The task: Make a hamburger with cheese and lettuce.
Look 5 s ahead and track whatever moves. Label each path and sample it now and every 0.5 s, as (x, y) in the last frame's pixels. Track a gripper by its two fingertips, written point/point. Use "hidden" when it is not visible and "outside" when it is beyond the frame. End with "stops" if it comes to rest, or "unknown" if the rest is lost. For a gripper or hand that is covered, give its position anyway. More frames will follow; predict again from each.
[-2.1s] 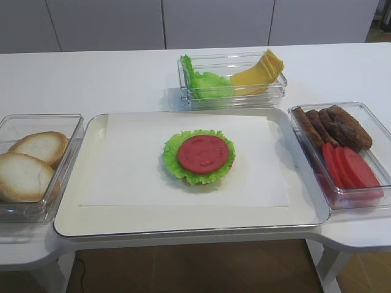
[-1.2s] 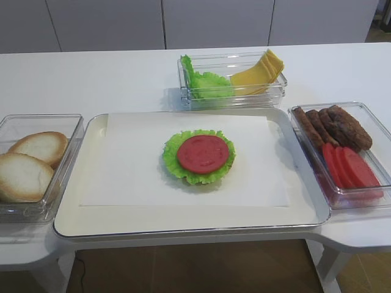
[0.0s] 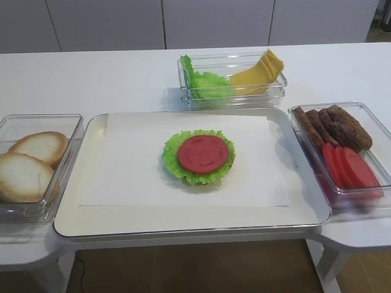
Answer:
brown burger patty: (308, 129) (308, 129) (308, 129) (308, 129) (308, 129) (308, 129) (308, 128) (310, 122) (312, 116) (314, 95) (294, 90)
robot's right gripper: outside outside (333, 52)/(361, 50) (287, 98)/(311, 91) (289, 122)/(311, 114) (294, 124)/(308, 119) (297, 123)/(306, 120) (302, 110)/(310, 107) (307, 100)/(315, 98) (322, 67)/(331, 65) (272, 67)/(280, 64)

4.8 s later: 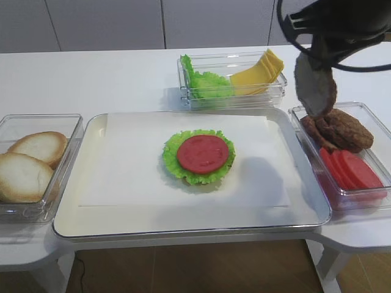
brown burger patty: (315, 84) (270, 96) (230, 109) (222, 116) (216, 122) (215, 123) (214, 124) (210, 126) (198, 145) (194, 154) (195, 154)
robot's right gripper: (309, 64)/(317, 62) (257, 68)/(265, 65) (221, 93)/(228, 89) (210, 104)/(215, 100) (205, 112)/(211, 107) (204, 112)/(209, 107) (204, 114)/(209, 109) (200, 118)/(210, 109) (187, 116)/(198, 107) (200, 126)/(215, 115) (216, 117)/(233, 107)

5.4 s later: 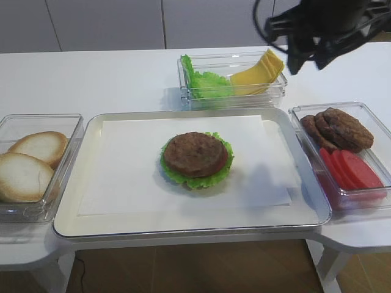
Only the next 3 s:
robot's right gripper: (290, 70)/(312, 65) outside outside outside stops

